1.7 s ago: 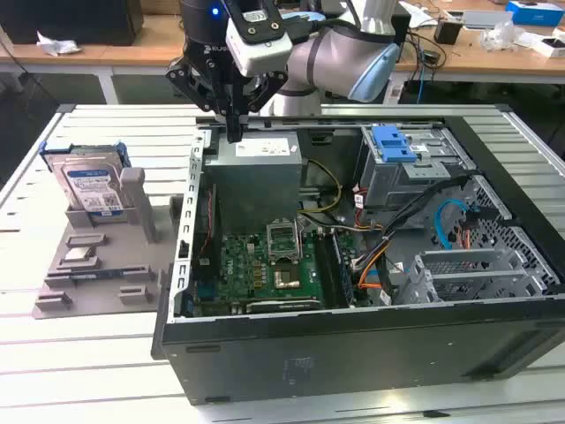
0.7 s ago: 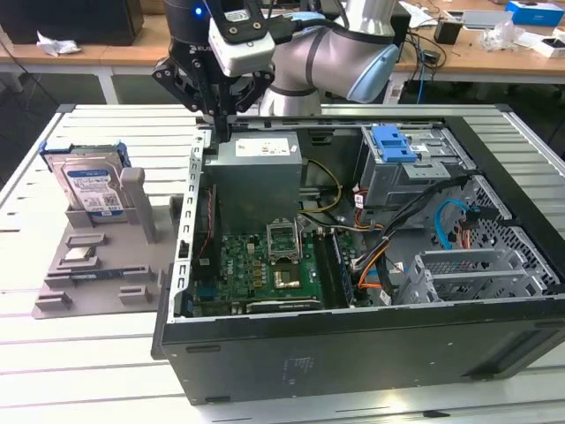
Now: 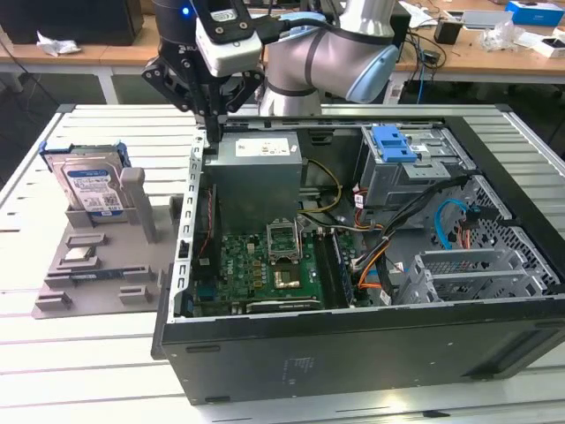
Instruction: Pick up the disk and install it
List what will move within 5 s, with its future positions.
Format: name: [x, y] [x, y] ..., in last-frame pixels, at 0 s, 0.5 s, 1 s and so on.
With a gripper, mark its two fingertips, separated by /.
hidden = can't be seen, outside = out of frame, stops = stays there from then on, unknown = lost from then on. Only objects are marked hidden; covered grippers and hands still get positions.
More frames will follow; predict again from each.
gripper: [220, 139]/[219, 139] [212, 139]/[211, 139] [207, 139]/[207, 139] [203, 139]/[203, 139] [200, 139]/[199, 139] [197, 139]/[197, 139] [193, 139]/[192, 139] [188, 139]/[187, 139] [184, 139]/[183, 139] [180, 139]/[179, 139] [177, 139]/[176, 139]

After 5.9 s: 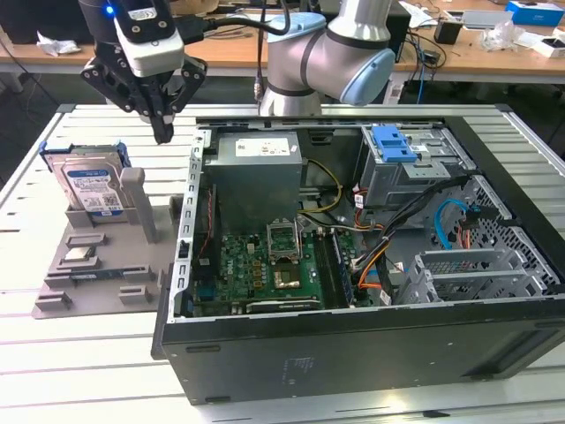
gripper: [169, 139]/[168, 138] [165, 138]/[165, 138] [162, 138]/[161, 138] [158, 138]/[157, 138] [153, 138]/[153, 138] [143, 138]/[143, 138] [133, 138]/[133, 138] [125, 138]/[125, 138] [120, 138]/[119, 138] [114, 138]/[113, 138] [108, 138]/[108, 138]

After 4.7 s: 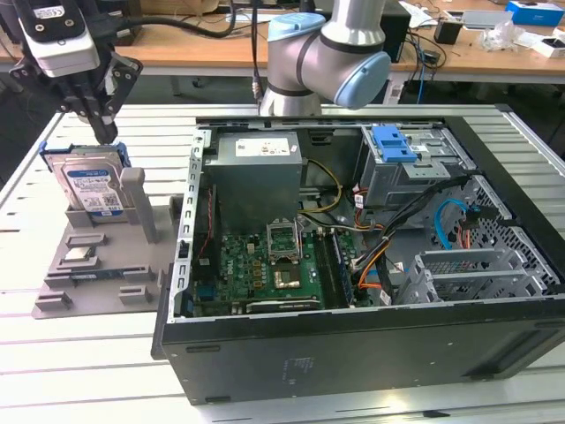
gripper: [112, 138]/[111, 138] [106, 138]/[106, 138] [102, 138]/[101, 138] [98, 138]/[97, 138] [93, 138]/[93, 138] [88, 138]/[88, 138] [83, 138]/[83, 138] [78, 138]/[78, 138] [72, 138]/[71, 138] [67, 138]/[66, 138] [63, 138]/[62, 138]

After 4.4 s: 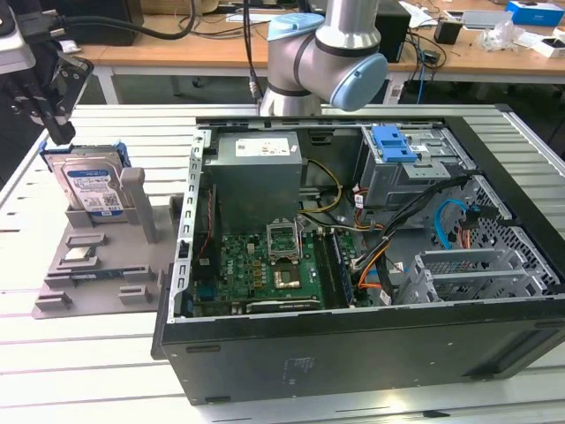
gripper: [68, 138]/[67, 138] [64, 138]/[64, 138] [59, 138]/[58, 138] [51, 138]/[51, 138] [45, 138]/[44, 138] [40, 138]/[39, 138] [36, 138]/[35, 138] [29, 138]/[29, 138] [25, 138]/[25, 138] [29, 133]/[28, 133] [31, 129]/[31, 129]

